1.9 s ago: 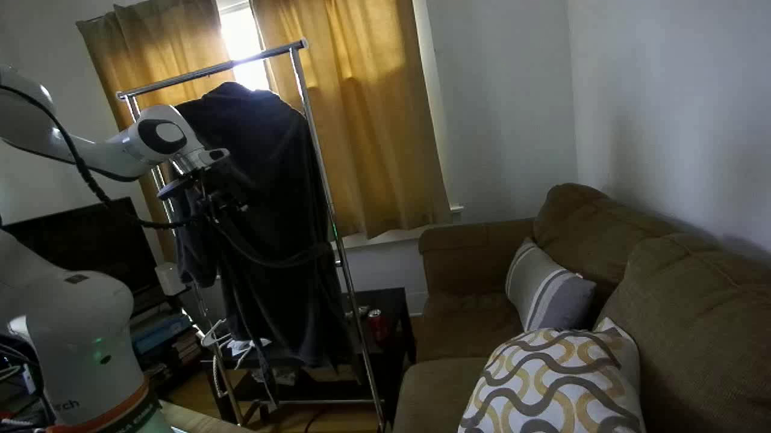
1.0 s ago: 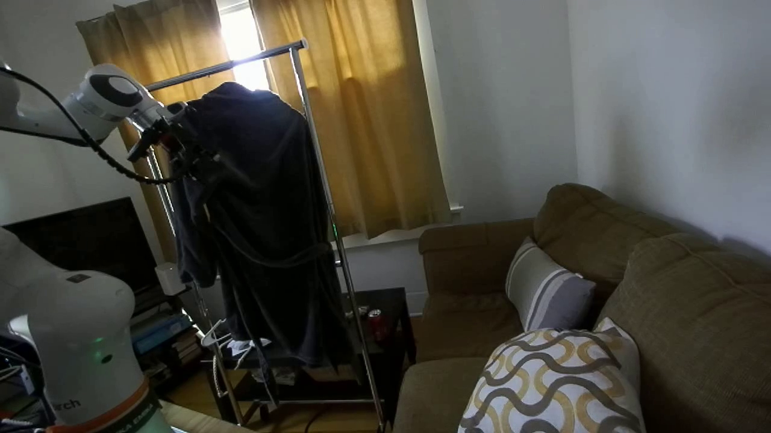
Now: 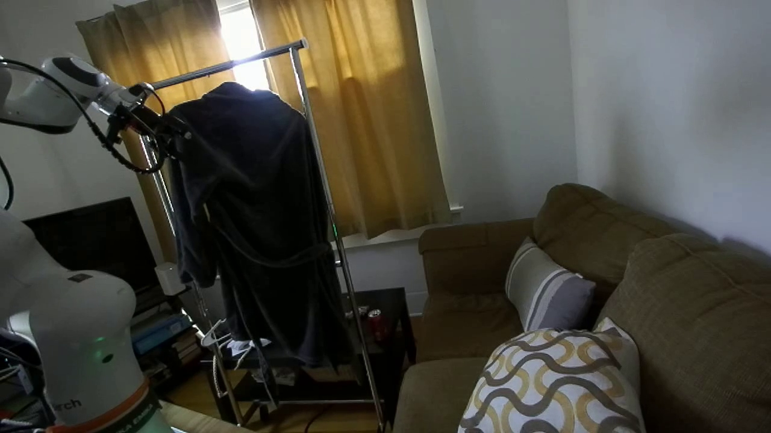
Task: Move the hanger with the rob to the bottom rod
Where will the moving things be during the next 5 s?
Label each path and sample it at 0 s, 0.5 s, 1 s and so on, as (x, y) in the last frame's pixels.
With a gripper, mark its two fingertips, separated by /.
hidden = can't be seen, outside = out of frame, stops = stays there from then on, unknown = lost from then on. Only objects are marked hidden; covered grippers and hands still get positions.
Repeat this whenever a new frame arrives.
gripper: (198, 145)/(189, 160) (172, 113)/(160, 125) (177, 109)/(168, 120) (190, 103)/(183, 111) (203, 102)/(198, 108) (211, 101)/(210, 103) (215, 98)/(212, 103) (223, 105)/(222, 106) (220, 104)/(219, 104) (208, 97)/(208, 98) (204, 87)/(203, 88)

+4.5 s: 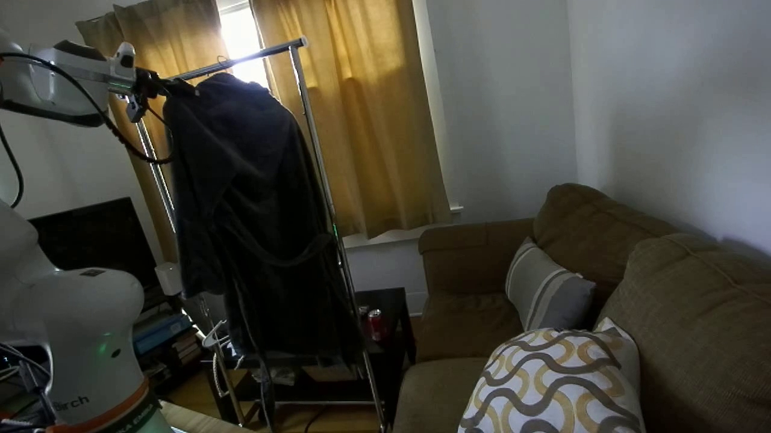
dark robe on hanger: (258, 219) (249, 219) (241, 220) (232, 226) (224, 258) (216, 290) (213, 316) (224, 329) (235, 342) (252, 351) (272, 356)
gripper: (208, 97)/(207, 97) (203, 87)/(203, 88) (190, 82)/(190, 83) (181, 94)/(180, 95) (171, 128)/(171, 128) (171, 166)/(170, 166) (186, 192)/(185, 192) (190, 202)/(190, 202) (218, 246)/(217, 246) (237, 261)/(235, 261) (257, 268)/(256, 268)

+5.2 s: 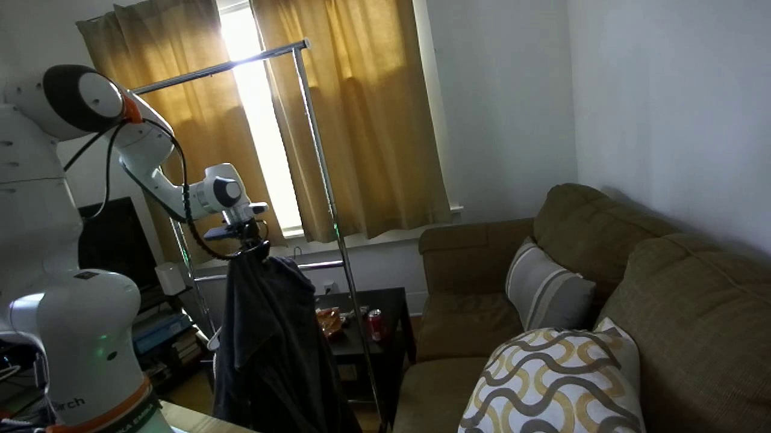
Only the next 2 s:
dark robe on hanger: (279, 357) (286, 360) (293, 362) (299, 366) (305, 370)
gripper: (265, 270)/(264, 270) (280, 277)/(279, 277) (281, 283)/(280, 283) (284, 283)/(279, 283) (283, 269)/(268, 268)

